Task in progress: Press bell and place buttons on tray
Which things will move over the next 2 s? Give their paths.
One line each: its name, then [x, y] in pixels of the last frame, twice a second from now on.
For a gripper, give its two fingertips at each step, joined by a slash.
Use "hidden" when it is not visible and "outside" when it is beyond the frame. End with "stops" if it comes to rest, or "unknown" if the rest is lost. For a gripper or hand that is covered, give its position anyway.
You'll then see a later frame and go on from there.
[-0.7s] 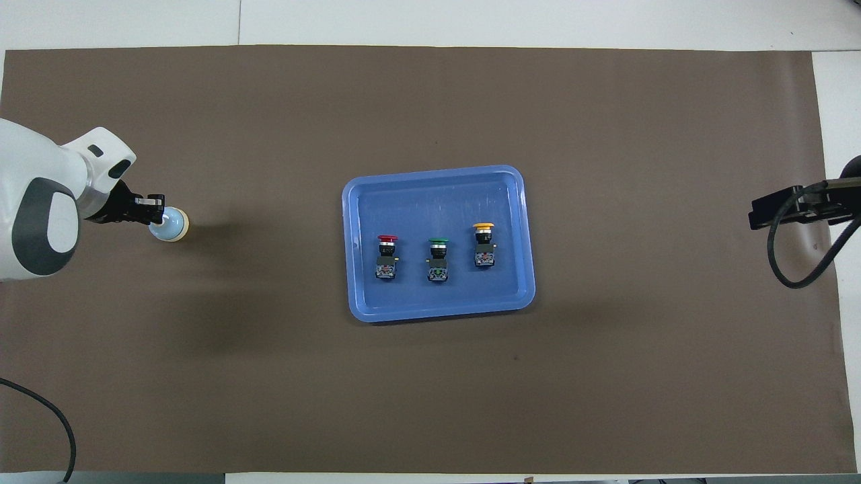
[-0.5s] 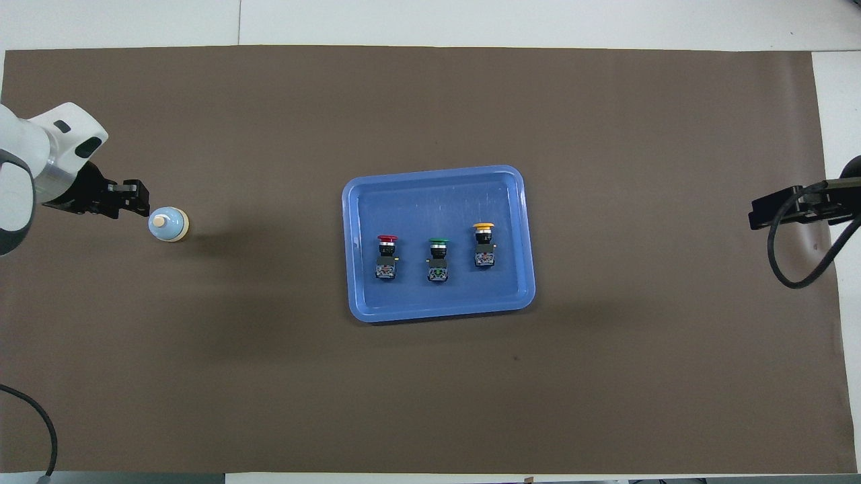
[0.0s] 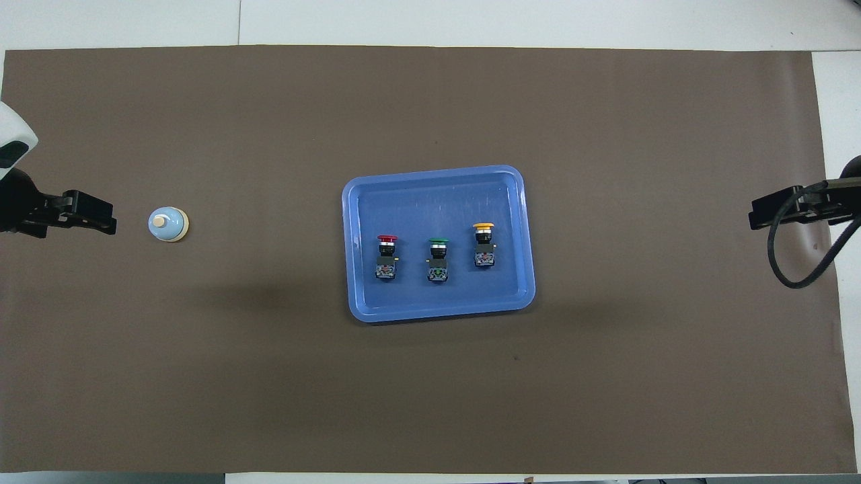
robot's left gripper: [109, 226]/[43, 230] [100, 228]/[32, 231] [100, 232]/[30, 234] [87, 231]/[14, 233] [88, 231]/[15, 233]

